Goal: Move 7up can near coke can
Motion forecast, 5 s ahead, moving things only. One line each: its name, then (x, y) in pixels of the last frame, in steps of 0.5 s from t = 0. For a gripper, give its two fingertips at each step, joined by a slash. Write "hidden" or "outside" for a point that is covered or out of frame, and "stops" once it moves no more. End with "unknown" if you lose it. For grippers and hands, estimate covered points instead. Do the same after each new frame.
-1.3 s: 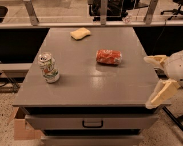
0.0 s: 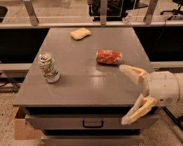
robot gripper: (123, 122)/(120, 67) (98, 121)/(108, 68) (74, 119)/(97, 68) (57, 116)/(88, 68) (55, 113)/(86, 67) (51, 106)/(85, 64) (49, 100)/(83, 61) (45, 98)/(79, 61) (42, 95)/(75, 60) (40, 92)/(70, 60) (39, 85)/(62, 61)

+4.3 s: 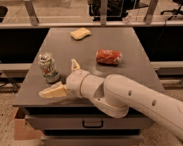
7up can: (49, 68) (48, 68) (48, 68) (49, 66) (53, 61) (65, 63) (76, 66) (79, 66) (80, 64) (82, 62) (86, 59)
robot gripper: (40, 94)/(73, 60) (39, 87)/(65, 61) (39, 81)/(57, 62) (40, 75)/(53, 62) (44, 70)/(58, 57) (56, 72)/(70, 59) (66, 75)/(81, 63) (68, 73)/(84, 62) (70, 71)/(86, 61) (73, 68)/(88, 59) (77, 65)/(92, 57)

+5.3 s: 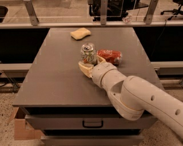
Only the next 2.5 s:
7up can: (89, 57) (91, 57) (92, 58) stops
red coke can: (109, 57) (109, 57) (109, 57) (112, 56) (117, 55) (116, 55)
robot gripper: (79, 63)/(94, 55) (81, 62)/(97, 55) (83, 62)/(98, 56) (80, 63)/(101, 55) (73, 69)/(111, 54) (68, 74)/(110, 58)

